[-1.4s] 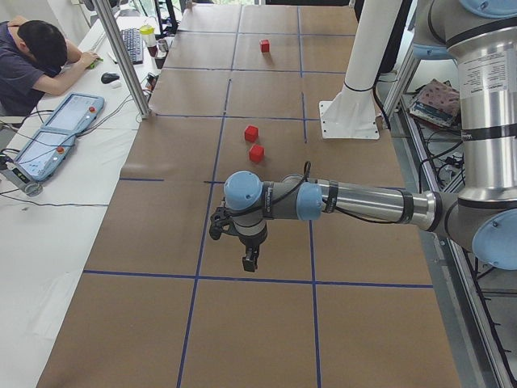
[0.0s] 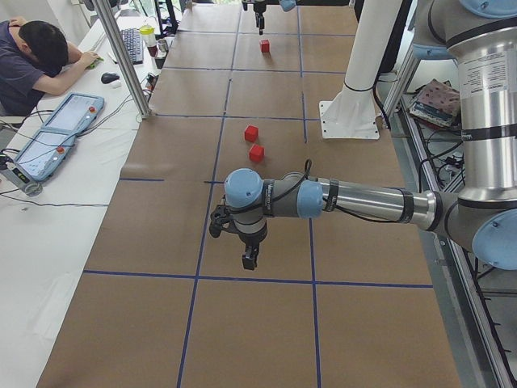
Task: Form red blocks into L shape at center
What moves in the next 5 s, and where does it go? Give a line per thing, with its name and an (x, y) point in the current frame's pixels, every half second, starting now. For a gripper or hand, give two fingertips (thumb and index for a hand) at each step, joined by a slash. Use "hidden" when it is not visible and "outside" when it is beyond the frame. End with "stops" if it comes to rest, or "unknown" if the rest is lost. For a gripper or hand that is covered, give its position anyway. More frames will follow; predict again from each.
red cube: (265, 46) (265, 46) (265, 46) (265, 46) (260, 61) (256, 76) (253, 92) (258, 108) (259, 111) (261, 113) (262, 115)
robot's right gripper: (262, 36)/(260, 29) (264, 44)/(261, 37) (268, 50)/(264, 42) (269, 52)/(266, 45) (260, 55)/(258, 50) (252, 73)/(252, 68) (255, 98)/(256, 92) (260, 115)/(262, 108) (263, 120)/(264, 113) stops

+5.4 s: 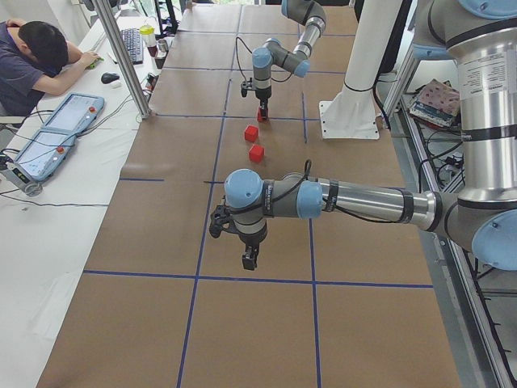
robot's left gripper: (253, 265)/(260, 238) (253, 265)/(260, 238) (253, 265)/(260, 237) (244, 257)/(253, 230) (214, 229)/(227, 205) (209, 216)/(223, 193) (214, 181)/(231, 163) (230, 143)/(243, 127) (242, 133)/(249, 118) (243, 137)/(249, 122) (248, 137)/(253, 123)
robot's right gripper: (264, 120)/(265, 114) (262, 120)/(264, 108) (253, 101)/(255, 91) (236, 76)/(238, 66) (232, 42)/(230, 33) (255, 10)/(251, 2) (276, 2)/outside stops

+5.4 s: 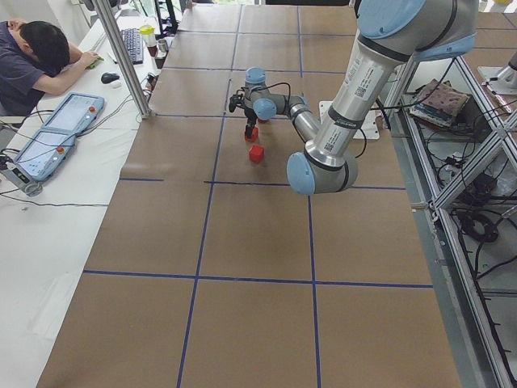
red cube: (251, 133) (251, 133) (249, 127) (247, 119) (245, 114) (247, 114) (250, 115) stops
hand on the left: (18, 26)/(27, 23) (18, 26)/(27, 23) (18, 26)/(27, 23) (18, 26)/(27, 23) (18, 26)/(27, 24) (17, 26)/(26, 24) (17, 26)/(25, 24) (17, 26)/(24, 23) (17, 22)/(18, 16) (17, 18)/(12, 10) (19, 12)/(13, 6)
robot's left gripper: (249, 139)/(254, 125) (250, 140)/(253, 129) (249, 134)/(251, 127) (245, 123)/(246, 116) (248, 121)/(248, 114) (251, 121)/(251, 114) stops

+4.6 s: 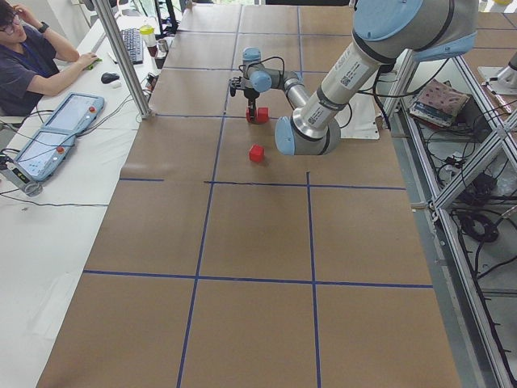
hand on the left: (17, 17)/(11, 9) (20, 11)/(14, 5) (22, 5)/(16, 1) (28, 6)/(24, 1) (45, 28)/(42, 29) (65, 59)/(62, 67) (66, 76)/(64, 85) (66, 84)/(65, 93) stops
hand on the right: (93, 55)/(100, 59) (92, 55)/(100, 57) (92, 54)/(99, 56) (86, 45)/(93, 45) (72, 42)/(79, 41) (55, 40)/(61, 40) (41, 34)/(45, 33) (35, 34)/(40, 33) (37, 37)/(43, 38) (36, 37)/(42, 37) (35, 37)/(41, 34)
robot's left gripper: (252, 121)/(252, 114) (253, 120)/(253, 114) (253, 121)/(253, 114) (253, 122)/(253, 115) (253, 121)/(253, 114) (247, 115)/(248, 103) (244, 121)/(246, 108) (249, 140)/(252, 126) (250, 148)/(255, 134) (253, 152)/(259, 139) (254, 153)/(260, 140)

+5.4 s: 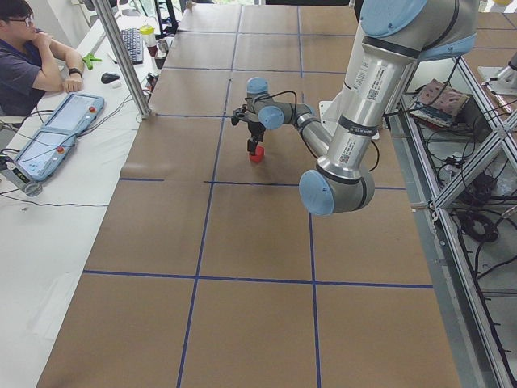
red cube: (256, 154) (256, 154) (256, 154) (257, 154) (252, 144) (248, 134) (246, 127) (244, 121) (244, 116) (250, 118) (252, 119)
robot's left gripper: (253, 155)/(260, 142) (253, 159)/(260, 146) (253, 159)/(259, 149) (253, 160)/(258, 151) (251, 154)/(255, 147) (247, 142)/(246, 134) (248, 124)/(238, 119) (246, 120)/(235, 120) (255, 120)/(244, 120) (257, 122)/(246, 123) (259, 123)/(248, 123)

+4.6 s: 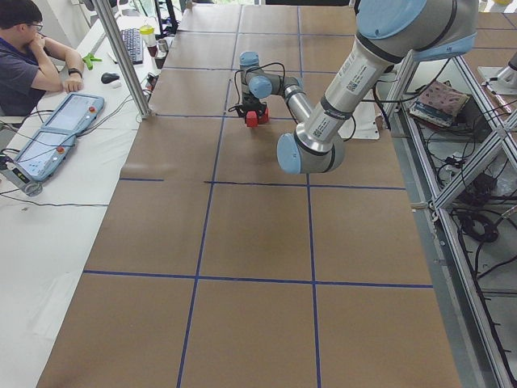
hand on the right: (33, 39)/(38, 35) (34, 39)/(39, 35) (35, 39)/(39, 34) (36, 39)/(40, 34) (36, 39)/(40, 34) (37, 39)/(41, 34) (38, 38)/(42, 33) (39, 38)/(42, 33) (41, 39)/(45, 34) (43, 39)/(47, 35) (44, 40)/(48, 36)

